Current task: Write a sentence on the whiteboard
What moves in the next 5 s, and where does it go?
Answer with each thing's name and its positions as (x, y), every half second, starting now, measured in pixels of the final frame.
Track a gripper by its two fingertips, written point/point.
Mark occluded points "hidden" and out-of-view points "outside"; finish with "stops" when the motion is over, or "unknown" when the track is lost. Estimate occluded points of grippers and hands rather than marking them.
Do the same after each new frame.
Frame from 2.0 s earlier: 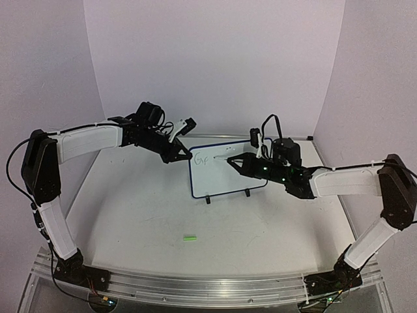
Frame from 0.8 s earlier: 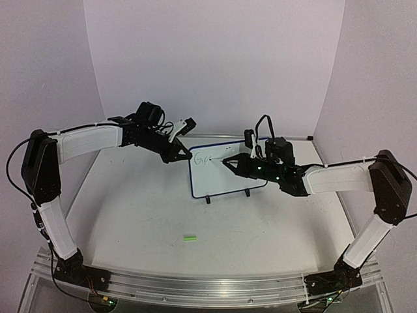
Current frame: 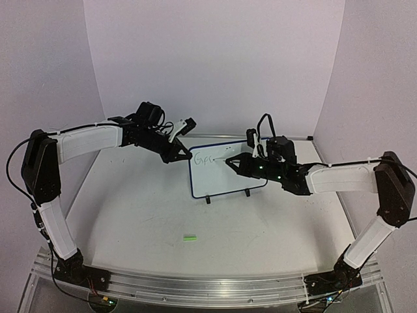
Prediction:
white marker pen: (226, 161) (224, 158) (226, 157) (231, 157) (231, 158) (230, 160) (229, 161) (231, 160) (232, 150) (231, 153) (231, 157)
right gripper: (225, 160)/(225, 162) (224, 156)/(223, 159) (225, 155)/(225, 158) (230, 156)/(229, 159) (231, 157)/(230, 159) (229, 158)/(228, 161) (228, 160)/(227, 163) (230, 159)/(229, 162) (231, 149)/(231, 151) (230, 152)/(230, 154) (231, 156)/(230, 159)

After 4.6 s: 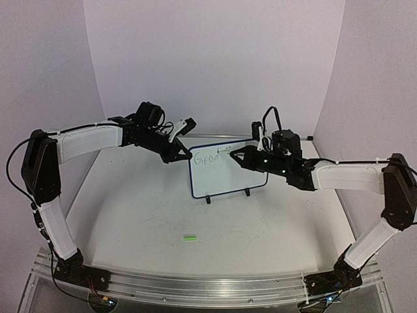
white marker pen: (231, 154) (231, 158) (233, 160) (235, 158) (243, 157) (252, 158) (249, 155) (245, 153) (244, 154) (244, 155) (246, 158)
right gripper: (230, 153)/(229, 155) (231, 157)/(230, 160) (232, 158)/(231, 161) (235, 157)/(234, 160) (243, 155)/(242, 158) (253, 156)/(252, 159) (249, 153)/(248, 156) (245, 152)/(245, 155) (244, 153)/(243, 155) (244, 154)/(244, 157) (246, 156)/(245, 159)

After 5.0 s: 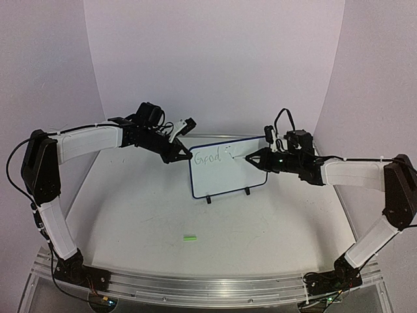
white marker pen: (246, 158) (247, 155) (248, 154) (249, 152) (252, 151) (252, 155) (251, 155) (251, 156) (250, 156) (251, 154) (250, 151)
right gripper: (246, 156)/(245, 159) (247, 154)/(247, 157) (248, 152)/(247, 155) (249, 150)/(249, 153) (252, 150)/(251, 152) (252, 153)/(251, 156) (251, 154)/(251, 157) (251, 155)/(250, 158) (250, 155)/(250, 158) (251, 152)/(251, 155) (250, 149)/(249, 152)

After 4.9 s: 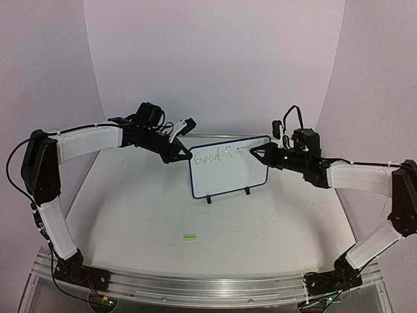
white marker pen: (250, 151) (248, 151) (252, 147) (252, 149) (253, 153) (253, 156) (252, 153) (254, 152) (255, 155) (253, 159) (257, 153)
right gripper: (250, 149)/(250, 152) (248, 149)/(248, 152) (252, 146)/(251, 149) (252, 147)/(252, 150) (253, 152)/(252, 155) (253, 155)/(252, 158) (252, 152)/(251, 155) (254, 151)/(253, 154) (255, 154)/(254, 156) (252, 158)/(252, 160) (257, 151)/(256, 154)

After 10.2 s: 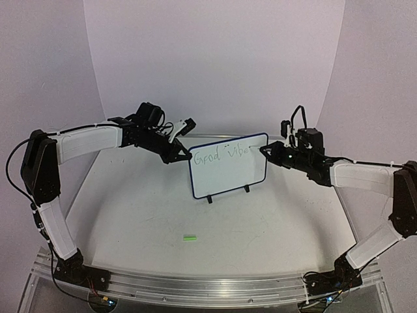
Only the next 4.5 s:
white marker pen: (260, 149) (260, 150) (261, 151) (261, 153) (257, 157) (245, 165) (233, 173) (218, 175) (207, 176) (208, 177)
right gripper: (259, 147)/(259, 150) (260, 148)/(259, 151) (261, 150)/(260, 153) (260, 152)/(260, 155) (257, 155)/(256, 158) (245, 163)/(244, 166) (233, 171)/(232, 175) (217, 174)/(217, 177) (206, 175)/(206, 178) (207, 176)/(207, 179)

